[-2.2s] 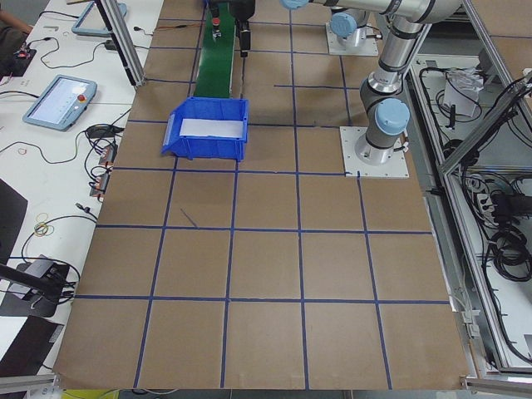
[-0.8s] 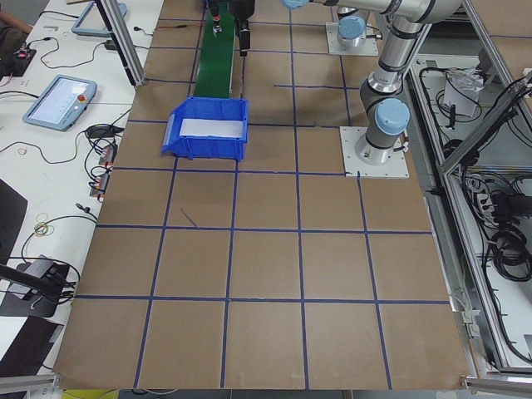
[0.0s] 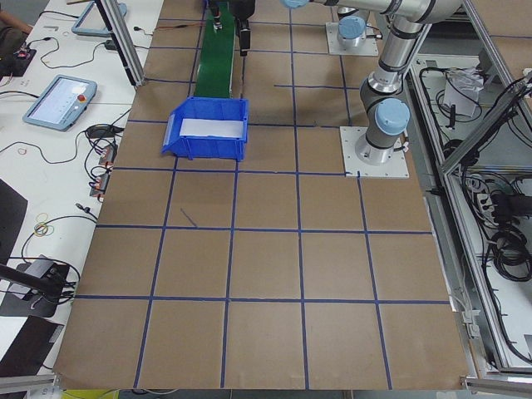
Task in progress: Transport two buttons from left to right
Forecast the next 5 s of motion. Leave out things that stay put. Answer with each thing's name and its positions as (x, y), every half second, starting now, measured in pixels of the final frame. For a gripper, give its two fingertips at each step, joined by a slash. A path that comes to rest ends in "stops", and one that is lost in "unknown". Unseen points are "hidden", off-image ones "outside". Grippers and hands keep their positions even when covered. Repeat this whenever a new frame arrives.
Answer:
black and silver push button: (218, 26) (218, 24) (219, 22) (219, 21) (219, 19) (219, 18) (219, 16) (220, 14) (220, 13) stops

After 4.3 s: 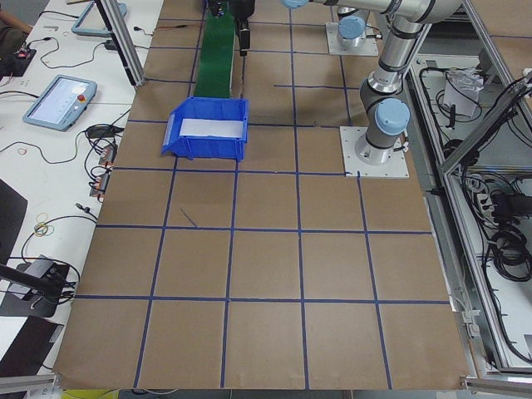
robot's right gripper: (228, 7)/(211, 5) (227, 7)/(211, 5) (225, 7)/(214, 6) (222, 0)/outside outside outside outside outside outside outside outside

